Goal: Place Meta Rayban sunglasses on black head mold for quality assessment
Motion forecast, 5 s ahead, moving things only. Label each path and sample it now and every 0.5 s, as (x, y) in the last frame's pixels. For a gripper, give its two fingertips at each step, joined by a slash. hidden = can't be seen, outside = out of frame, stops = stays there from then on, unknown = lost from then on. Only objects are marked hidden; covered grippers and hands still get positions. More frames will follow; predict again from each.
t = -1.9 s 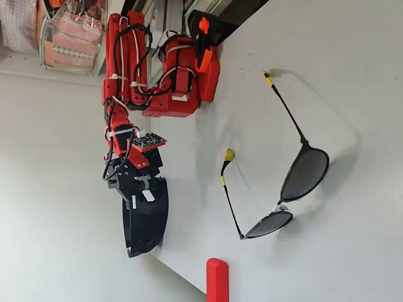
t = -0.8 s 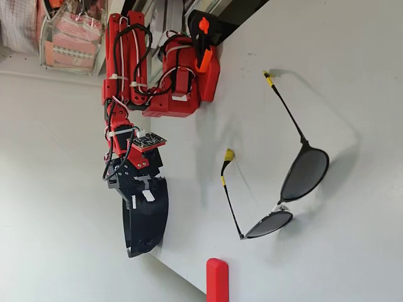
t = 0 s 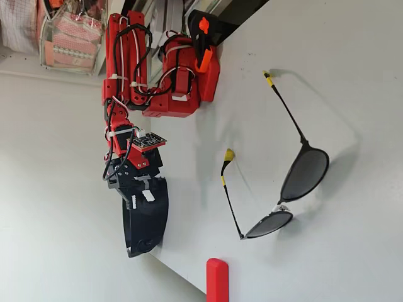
black two-finger gripper: (152, 200)/(134, 208) (152, 200)/(134, 208) (152, 200)/(134, 208) (152, 200)/(134, 208) (152, 200)/(134, 208) (152, 200)/(134, 208) (152, 200)/(134, 208) (156, 198)/(138, 207) (165, 186)/(150, 199) (167, 185)/(160, 209) (192, 208)/(192, 239)

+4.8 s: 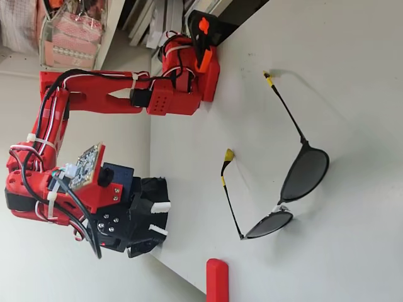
black sunglasses with yellow tips: (281, 169) (281, 169) (281, 169) (281, 169) (283, 165) (283, 166) (285, 165) (285, 158) (246, 171) (218, 207) (203, 225)
black two-finger gripper: (170, 206)/(167, 234) (226, 210)/(230, 246) (258, 196)/(266, 231) (278, 184)/(289, 222) (285, 173)/(297, 213) (284, 175)/(296, 214) (284, 182)/(296, 216) (283, 192)/(289, 208) (241, 204)/(246, 216) (198, 239)/(198, 239) (180, 231)/(177, 229)

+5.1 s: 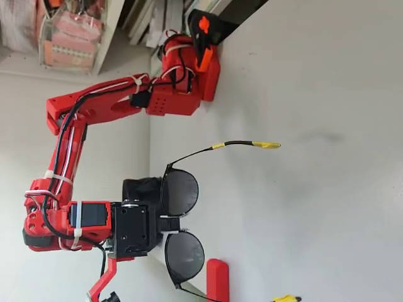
black sunglasses with yellow tips: (202, 226) (190, 212) (222, 211) (239, 209) (242, 207) (244, 206) (250, 203) (256, 199) stops
black two-finger gripper: (179, 224)/(177, 223) (169, 198)/(166, 190) (198, 191)/(192, 182) (216, 189)/(209, 180) (218, 188)/(211, 179) (219, 188)/(212, 179) (214, 191)/(208, 185) (208, 195)/(202, 192) (203, 193)/(199, 192) (198, 189)/(198, 189) (193, 184)/(197, 186)

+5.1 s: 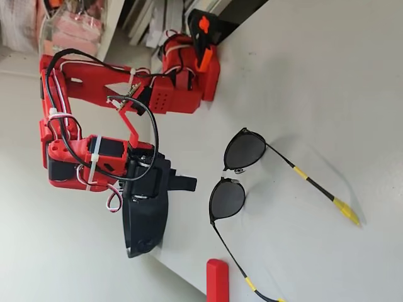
black sunglasses with yellow tips: (259, 197) (259, 197) (254, 195) (254, 196) (256, 197) (260, 202) (266, 210) (264, 208) (264, 208) (264, 211) (265, 216)
black two-finger gripper: (192, 183)/(196, 185) (208, 183)/(214, 203) (217, 177)/(222, 195) (215, 171)/(219, 188) (216, 168)/(221, 186) (222, 166)/(227, 186) (225, 165)/(230, 184) (225, 164)/(230, 184) (230, 165)/(238, 188) (233, 170)/(241, 189) (235, 177)/(242, 190)

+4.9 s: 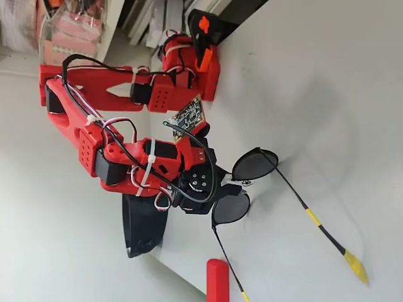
black sunglasses with yellow tips: (264, 215) (266, 221) (245, 219) (212, 218) (132, 214) (110, 198) (114, 178) (126, 170) (137, 165) (146, 164) (155, 165)
black two-finger gripper: (234, 176)/(241, 189) (238, 180)/(245, 195) (218, 177)/(224, 190) (191, 175)/(195, 186) (129, 172)/(129, 182) (113, 164)/(111, 173) (117, 157)/(115, 163) (126, 152)/(123, 158) (137, 141)/(133, 148) (154, 138)/(149, 143) (163, 140)/(157, 146)

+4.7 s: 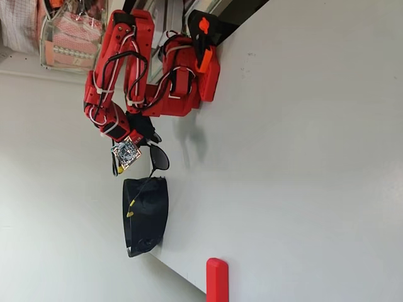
black sunglasses with yellow tips: (147, 165) (161, 165) (155, 168) (151, 172) (149, 182) (148, 188) (147, 193) (145, 197) (145, 199) (142, 199) (138, 199)
black two-finger gripper: (156, 140)/(150, 145) (167, 141)/(162, 147) (164, 144)/(158, 150) (160, 148)/(154, 154) (154, 157)/(149, 164) (154, 164)/(149, 169) (155, 169)/(150, 174) (154, 174)/(149, 180) (154, 176)/(149, 182) (150, 176)/(146, 182) (146, 177)/(141, 182)

